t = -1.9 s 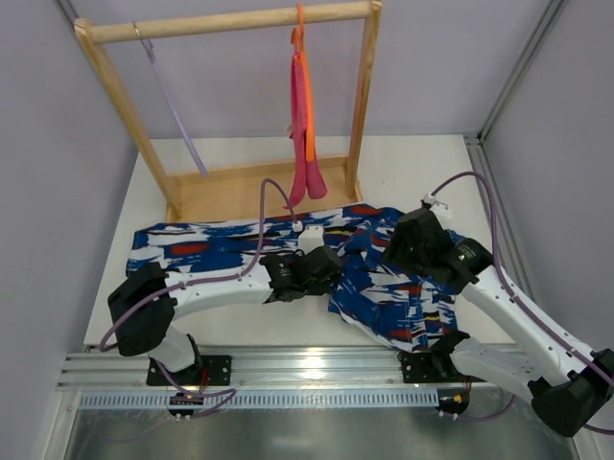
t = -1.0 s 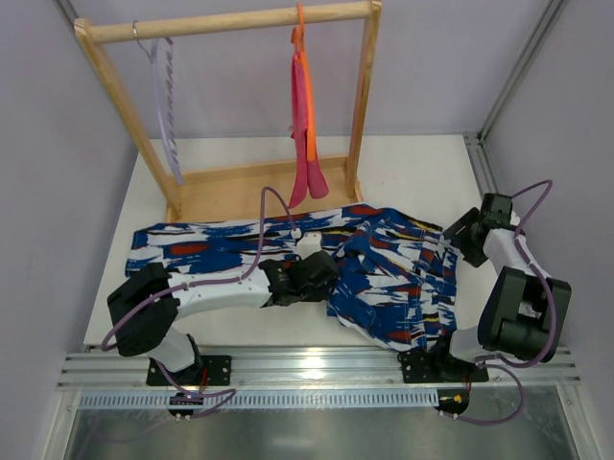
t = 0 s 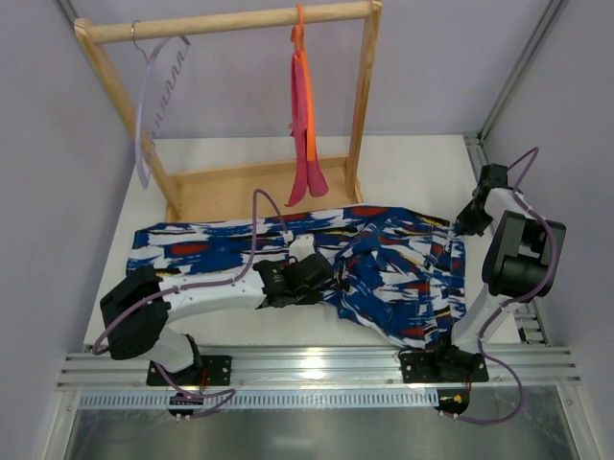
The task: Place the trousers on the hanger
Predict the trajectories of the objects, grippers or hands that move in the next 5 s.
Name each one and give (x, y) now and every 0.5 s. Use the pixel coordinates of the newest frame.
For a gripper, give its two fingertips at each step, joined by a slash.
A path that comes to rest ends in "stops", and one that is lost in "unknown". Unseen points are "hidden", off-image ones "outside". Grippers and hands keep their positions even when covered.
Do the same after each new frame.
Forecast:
blue, white and red patterned trousers: (334, 263) (351, 255) (359, 256) (366, 257) (349, 263) (332, 270) (320, 274) stops
robot's left gripper: (315, 293)/(315, 293) (275, 284)/(275, 284) (231, 268)/(231, 268) (173, 256)/(174, 256) (151, 264)/(169, 246) (179, 260)/(201, 244) (155, 277)/(169, 256) (147, 256)/(165, 233) (133, 252)/(147, 225) (139, 253)/(150, 229) (146, 238)/(146, 238)
robot's right gripper: (463, 233)/(463, 233) (479, 203)/(480, 204) (479, 203)/(479, 203) (479, 203)/(480, 203) (475, 200)/(487, 208) (465, 197)/(480, 208) (441, 250)/(454, 262) (450, 252)/(461, 264) (445, 235)/(455, 247) (446, 234)/(457, 246) (450, 241)/(461, 252)

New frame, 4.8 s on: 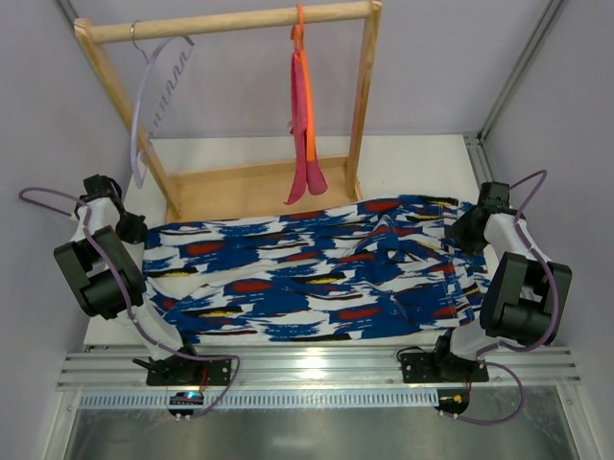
robot's left gripper: (146, 240)/(146, 239) (141, 244)/(150, 222) (152, 242)/(157, 231) (152, 231)/(152, 231) (143, 221)/(143, 221) (139, 210)/(139, 210) (138, 196)/(138, 196) (115, 226)/(128, 208) (127, 294)/(141, 272) (131, 302)/(143, 280) (132, 288)/(139, 276)
robot's right gripper: (448, 240)/(460, 252) (451, 242)/(463, 253) (452, 242)/(464, 254) (450, 251)/(462, 262) (459, 250)/(467, 258) (464, 250)/(473, 257) (460, 246)/(471, 254) (428, 217)/(441, 225) (423, 218)/(435, 227) (426, 219)/(439, 228) (428, 219)/(441, 227)

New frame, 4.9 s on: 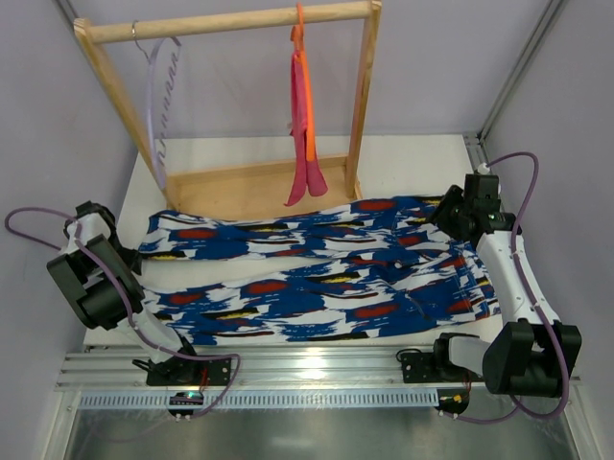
robot's left gripper: (132, 288)/(139, 276) (133, 293)/(138, 284) (135, 286)/(135, 286) (134, 261)/(134, 261) (150, 257)/(150, 256) (151, 261)/(151, 261) (121, 279)/(141, 252) (164, 278)/(179, 247) (188, 273)/(206, 245) (172, 285)/(188, 254) (152, 313)/(160, 283)
robot's right gripper: (428, 219)/(441, 227) (430, 219)/(443, 227) (433, 218)/(446, 226) (433, 221)/(446, 230) (436, 221)/(449, 230) (438, 223)/(452, 232) (436, 224)/(452, 235) (481, 243)/(497, 268) (486, 300)/(492, 323) (493, 294)/(500, 314) (498, 305)/(500, 310)

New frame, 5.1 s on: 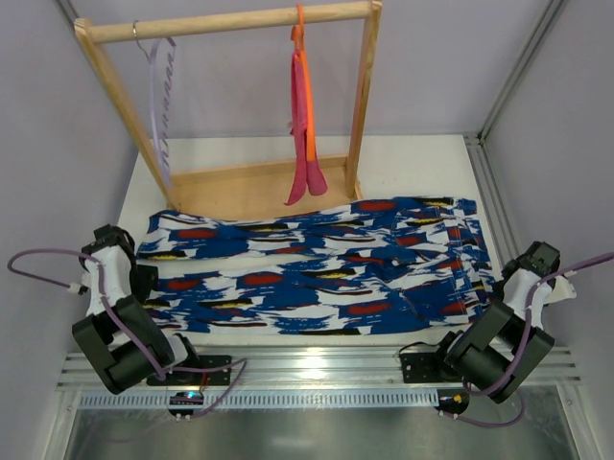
blue, white and red patterned trousers: (327, 270) (326, 270) (326, 270) (325, 270) (325, 270) (328, 267) (336, 265) (340, 271) (335, 268) (329, 266) (335, 272)
robot's left gripper: (148, 321)/(155, 292) (137, 338)/(139, 310) (136, 320)/(136, 315) (136, 315)/(136, 315) (137, 314)/(137, 314) (137, 308)/(137, 308) (125, 297)/(125, 297) (116, 292)/(116, 292) (121, 268)/(121, 268) (116, 263)/(116, 263) (130, 251)/(130, 251)
robot's right gripper: (499, 301)/(502, 310) (499, 290)/(502, 301) (494, 293)/(497, 305) (488, 302)/(493, 318) (489, 307)/(493, 322) (506, 305)/(506, 306) (532, 303)/(532, 304) (546, 318)/(547, 319) (540, 299)/(541, 300) (558, 306)/(558, 307) (549, 297)/(549, 297)

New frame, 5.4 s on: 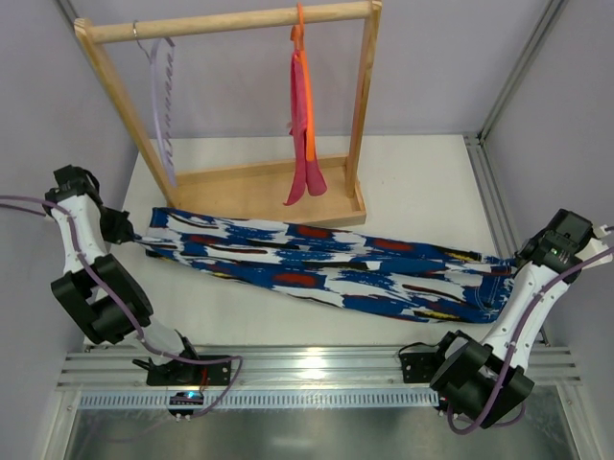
robot's left gripper: (132, 240)/(132, 239) (128, 246)/(128, 246) (129, 244)/(129, 244) (140, 232)/(140, 232) (150, 223)/(150, 222) (145, 223)/(152, 201) (140, 250)/(152, 227) (155, 260)/(163, 238) (155, 247)/(156, 243) (145, 258)/(150, 236) (149, 264)/(151, 242)
robot's right gripper: (526, 270)/(527, 271) (525, 268)/(525, 269) (526, 267)/(526, 267) (525, 262)/(525, 263) (523, 259)/(524, 259) (523, 242)/(528, 254) (503, 223)/(512, 239) (498, 217)/(507, 233) stops

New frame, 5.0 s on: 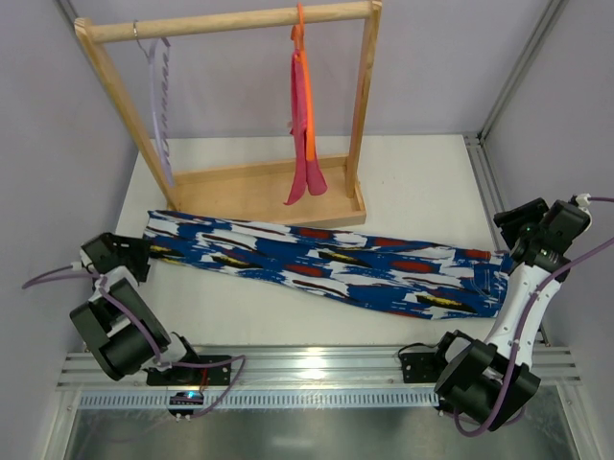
blue, white and red patterned trousers: (335, 265) (335, 265) (336, 269) (337, 272) (334, 277) (332, 281) stops
robot's left gripper: (148, 264)/(150, 242) (152, 257)/(153, 246) (150, 253)/(150, 252) (143, 263)/(143, 263) (132, 290)/(132, 289) (122, 292)/(125, 270) (142, 287)/(147, 266) (141, 277)/(144, 264) (140, 259)/(140, 259) (145, 249)/(145, 248) (137, 246)/(137, 246)
robot's right gripper: (498, 216)/(507, 232) (497, 214)/(506, 230) (498, 213)/(507, 229) (496, 214)/(506, 230) (480, 232)/(489, 248) (465, 235)/(473, 247) (426, 234)/(436, 243) (429, 233)/(439, 242) stops

